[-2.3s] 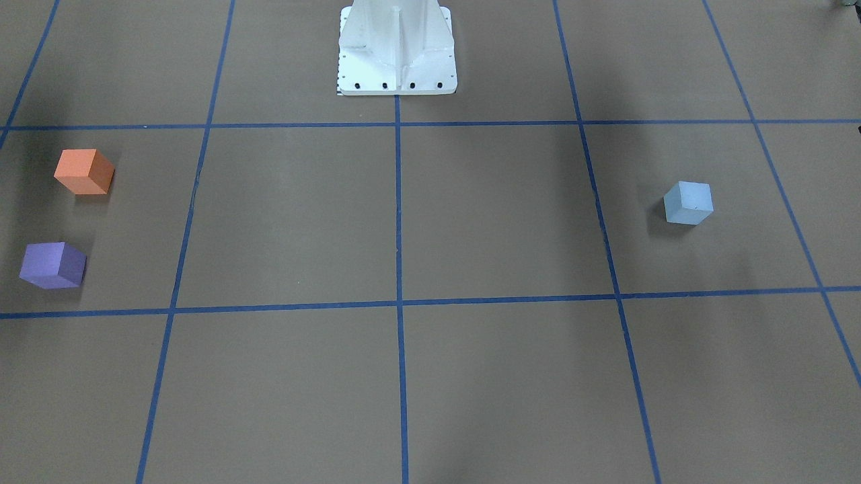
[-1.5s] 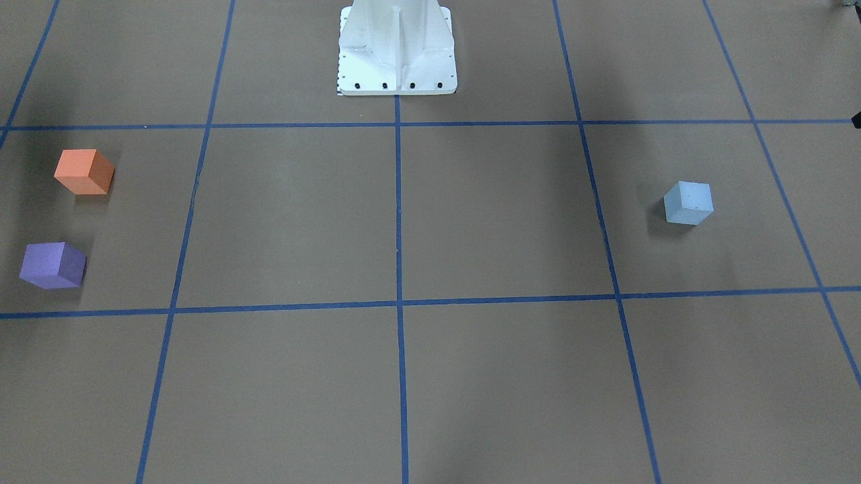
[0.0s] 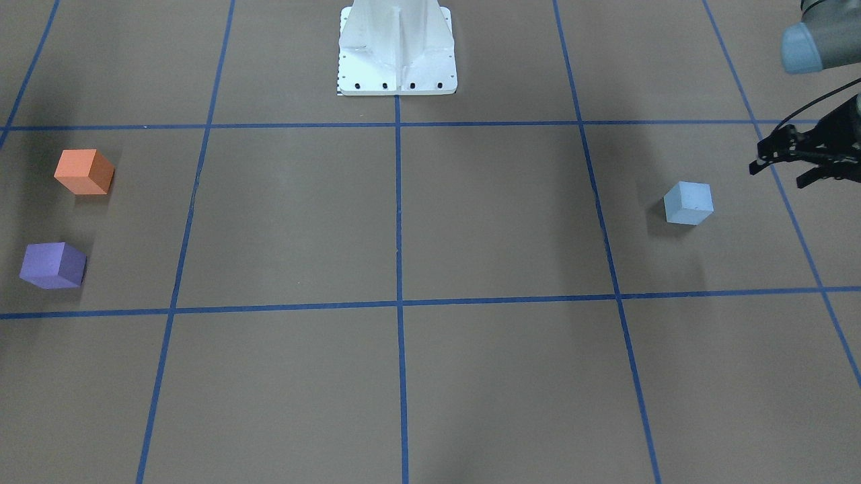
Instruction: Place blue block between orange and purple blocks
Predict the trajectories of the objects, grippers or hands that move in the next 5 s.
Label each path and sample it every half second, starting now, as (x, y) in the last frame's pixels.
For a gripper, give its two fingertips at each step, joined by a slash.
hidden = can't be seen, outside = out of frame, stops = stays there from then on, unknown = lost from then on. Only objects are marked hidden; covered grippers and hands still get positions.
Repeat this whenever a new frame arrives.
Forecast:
light blue block: (687, 203) (687, 203) (687, 203) (688, 203) (690, 204) (613, 210) (525, 216) (436, 219) (347, 217) (296, 217) (292, 219)
robot's left gripper: (796, 185)/(751, 172) (725, 206)/(679, 194) (713, 206)/(668, 198) (715, 207)/(672, 201) (715, 206)/(673, 202) (679, 205)/(652, 205) (589, 216)/(562, 214) (432, 221)/(402, 220) (331, 220)/(299, 221) (308, 209)/(275, 211) (309, 200)/(258, 203)

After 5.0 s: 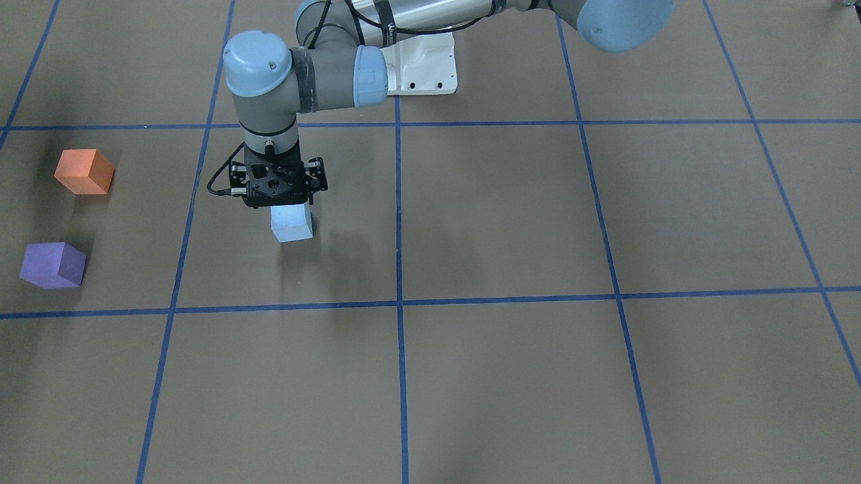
light blue block: (292, 219) (292, 219) (292, 219) (292, 219) (292, 219) (292, 219) (292, 219) (218, 213) (140, 206) (85, 202) (66, 203)
robot's left gripper: (310, 202)/(260, 204) (353, 197)/(299, 201) (462, 223)/(409, 226) (514, 230)/(463, 234) (524, 233)/(473, 236) (525, 234)/(475, 237) (525, 233)/(475, 237) (528, 233)/(479, 237) (529, 233)/(480, 237) (525, 229)/(475, 233) (522, 227)/(473, 232)
robot's right gripper: outside (19, 216)/outside (163, 237)/(108, 246) (281, 222)/(231, 231) (304, 216)/(255, 224) (313, 218)/(266, 226) (315, 224)/(273, 231) (305, 222)/(274, 227) (192, 216)/(158, 219) (96, 204)/(62, 205) (86, 209)/(52, 208)

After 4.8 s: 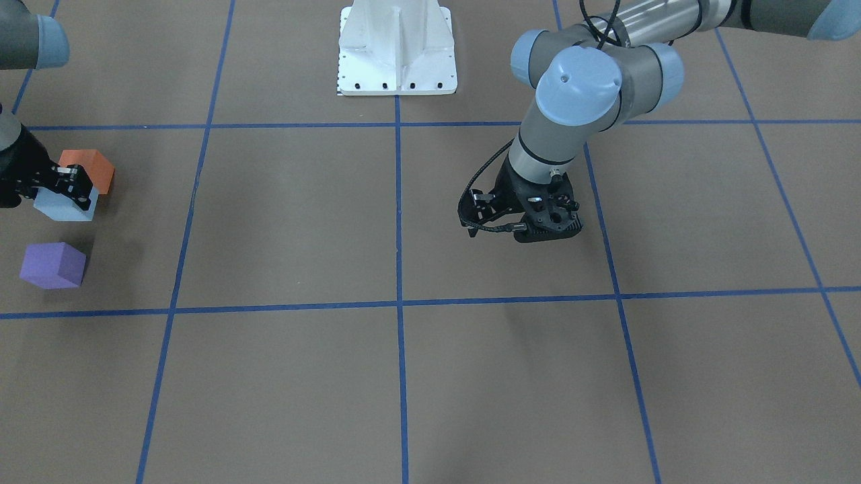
light blue block: (66, 200) (66, 209) (67, 218) stops
robot's left gripper: (522, 227)/(473, 232) (523, 227)/(474, 232) (523, 227)/(474, 231) (523, 227)/(474, 232) (521, 226)/(472, 232) (520, 226)/(471, 231) (522, 224)/(472, 229) (588, 208)/(538, 207) (784, 225)/(728, 216) outside outside
robot's right gripper: (88, 207)/(54, 206) (84, 214)/(51, 212) (87, 230)/(55, 229) (86, 230)/(54, 230) (88, 230)/(56, 229) (95, 226)/(49, 225) (77, 207)/(27, 207) outside outside outside outside

